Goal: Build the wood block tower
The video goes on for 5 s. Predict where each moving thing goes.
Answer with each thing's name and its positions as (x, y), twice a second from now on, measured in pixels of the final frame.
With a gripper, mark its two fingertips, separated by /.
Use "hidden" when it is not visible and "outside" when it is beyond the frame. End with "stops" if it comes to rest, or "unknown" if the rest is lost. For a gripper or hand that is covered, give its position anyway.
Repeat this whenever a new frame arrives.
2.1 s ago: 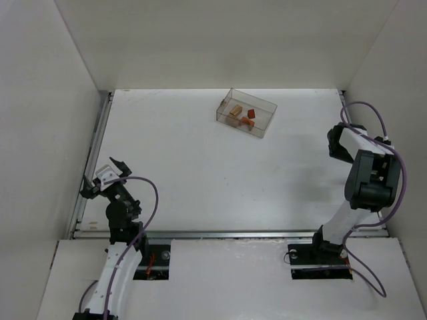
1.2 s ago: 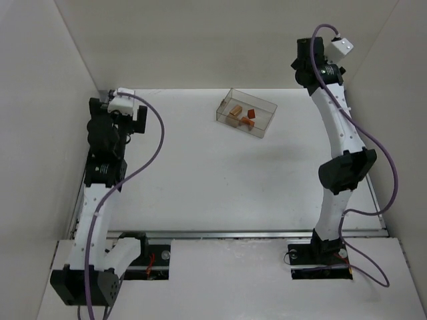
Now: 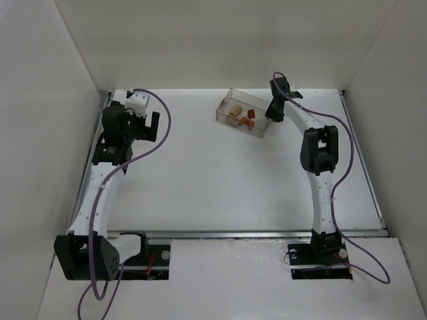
clear plastic box: (246, 113) (235, 136) (223, 158) (224, 154) (223, 137) (211, 119) (197, 114) (196, 115) (197, 116) (198, 117) (188, 119)
small red triangular block: (251, 114) (238, 135) (225, 155) (226, 152) (224, 137) (214, 120) hidden hidden hidden (236, 151) (236, 151)
orange arch block: (247, 123) (238, 145) (229, 167) (233, 161) (240, 137) (221, 117) (205, 110) hidden hidden hidden (223, 124)
plain wood rectangular block: (236, 111) (222, 134) (209, 158) (211, 156) (214, 146) (203, 131) (188, 129) hidden hidden hidden (213, 146)
plain wood rectangular block: (232, 121) (222, 145) (212, 170) (217, 167) (227, 149) (212, 125) (195, 119) hidden hidden hidden (220, 135)
robot's left gripper: (128, 117)/(155, 125) (138, 115)/(162, 125) (193, 123)/(205, 140) (205, 134)/(211, 143) (205, 135)/(206, 136) (180, 94)/(180, 95) (180, 103)/(180, 103) (200, 124)/(200, 125) (203, 120)/(202, 120) (195, 113)/(195, 114) (172, 106)/(172, 107)
robot's right gripper: (270, 118)/(273, 120) (260, 135)/(260, 135) (239, 147)/(255, 145) (254, 133)/(271, 134) (256, 136)/(274, 137) (262, 131)/(280, 134) (263, 129)/(282, 133) (265, 133)/(283, 137) (265, 134)/(283, 139) (265, 135)/(283, 139) (261, 136)/(279, 140)

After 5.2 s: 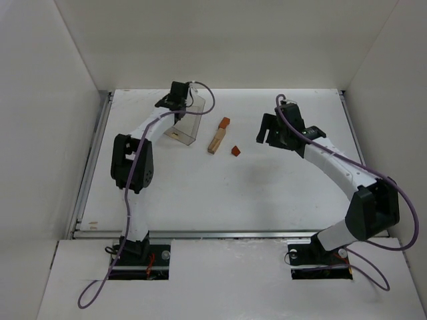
small red triangular block: (236, 151) (236, 151) (236, 152) (242, 151) (258, 151) (277, 151) (278, 152) stops
plain wood rectangular block: (213, 146) (213, 146) (213, 146) (213, 146) (213, 145) (212, 144) (213, 146) (218, 143) (228, 135) (236, 134) (239, 136)
robot's left gripper: (165, 113)/(166, 114) (165, 131)/(169, 132) (163, 131)/(174, 135) (202, 126)/(210, 132) (214, 138)/(222, 145) (208, 138)/(218, 145) (213, 142)/(217, 146) (216, 145)/(220, 148) (224, 126)/(227, 132) (238, 132)/(240, 137) (237, 131)/(240, 137)
robot's right gripper: (258, 138)/(276, 142) (242, 144)/(261, 146) (230, 150)/(247, 144) (233, 150)/(238, 149) (269, 147)/(275, 148) (275, 148)/(281, 150) (275, 149)/(282, 151) (275, 150)/(286, 153) (264, 131)/(280, 136) (238, 128)/(247, 131) (238, 128)/(244, 130)

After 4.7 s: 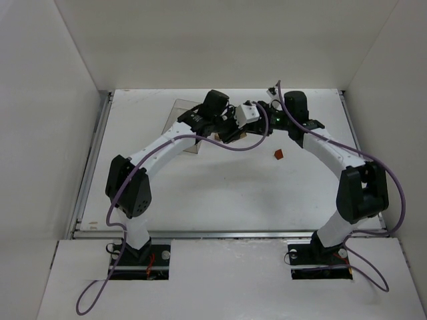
plain wood rectangular block: (239, 136) (239, 136) (244, 138) (254, 150) (259, 158) stops
robot's left gripper: (238, 131)/(240, 137) (238, 130)/(240, 136) (234, 126)/(240, 140) (217, 127)/(229, 146) (205, 126)/(222, 141) (202, 122)/(219, 135) (194, 114)/(213, 127) (206, 86)/(226, 102) (214, 125)/(228, 137) (214, 129)/(228, 138) (217, 131)/(222, 134)
robot's right gripper: (237, 127)/(244, 130) (236, 130)/(243, 133) (238, 133)/(242, 134) (261, 142)/(268, 143) (258, 155)/(266, 155) (255, 156)/(262, 155) (249, 152)/(267, 150) (254, 130)/(274, 132) (275, 124)/(293, 131) (270, 125)/(287, 132) (268, 122)/(284, 129)

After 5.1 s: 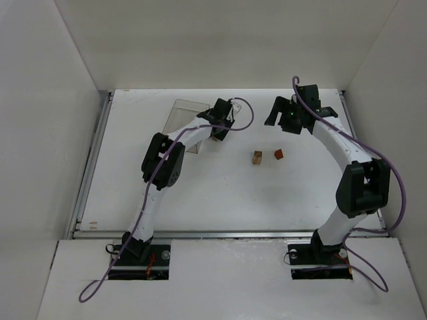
plain wood rectangular block: (218, 135) (226, 131) (244, 132) (252, 132) hidden (251, 136) (240, 153) (241, 159) stops
robot's left gripper: (216, 132)/(221, 136) (223, 106)/(228, 112) (246, 126)/(249, 132) (249, 129)/(252, 136) (248, 130)/(251, 136) (235, 122)/(248, 144) (178, 126)/(200, 141) (169, 137)/(193, 148) stops
robot's right gripper: (265, 123)/(282, 129) (266, 115)/(280, 119) (262, 117)/(271, 119) (254, 126)/(263, 130) (250, 131)/(254, 132) (247, 130)/(252, 132) (238, 149)/(246, 149) (240, 156)/(247, 156) (240, 159)/(247, 158) (233, 153)/(248, 152) (255, 144)/(267, 146)

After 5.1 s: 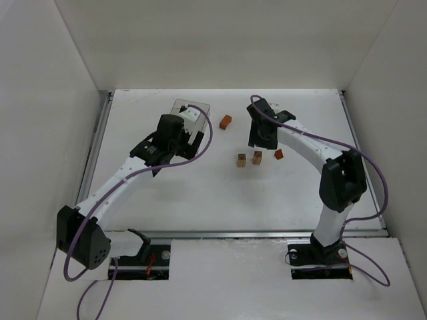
robot's right gripper: (255, 146)/(267, 148) (256, 152)/(266, 153) (255, 155)/(262, 155) (250, 156)/(256, 157) (246, 158)/(258, 158) (239, 155)/(260, 156) (238, 158)/(260, 158) (237, 159)/(257, 158) (240, 160)/(254, 159) (240, 159)/(255, 159) (238, 157)/(259, 156)

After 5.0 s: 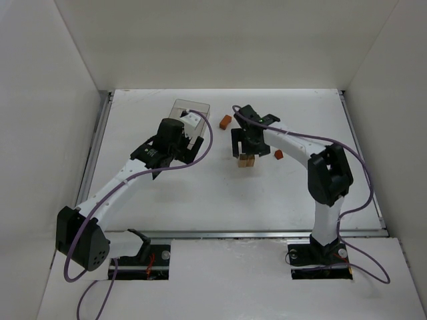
robot's left gripper: (169, 140)/(191, 152) (168, 139)/(190, 152) (165, 141)/(186, 155) (164, 141)/(185, 155) (164, 143)/(185, 157) (163, 143)/(185, 157) (163, 143)/(185, 157) (163, 143)/(185, 157) (176, 149)/(195, 164) (202, 148)/(219, 162) (209, 147)/(226, 159)
robot's right gripper: (238, 156)/(259, 155) (247, 157)/(257, 143) (249, 165)/(250, 147) (247, 168)/(246, 152) (245, 165)/(244, 151) (245, 163)/(244, 151) (245, 161)/(244, 151) (244, 162)/(243, 147) (245, 134)/(252, 119) (257, 143)/(277, 142) (264, 148)/(284, 152)

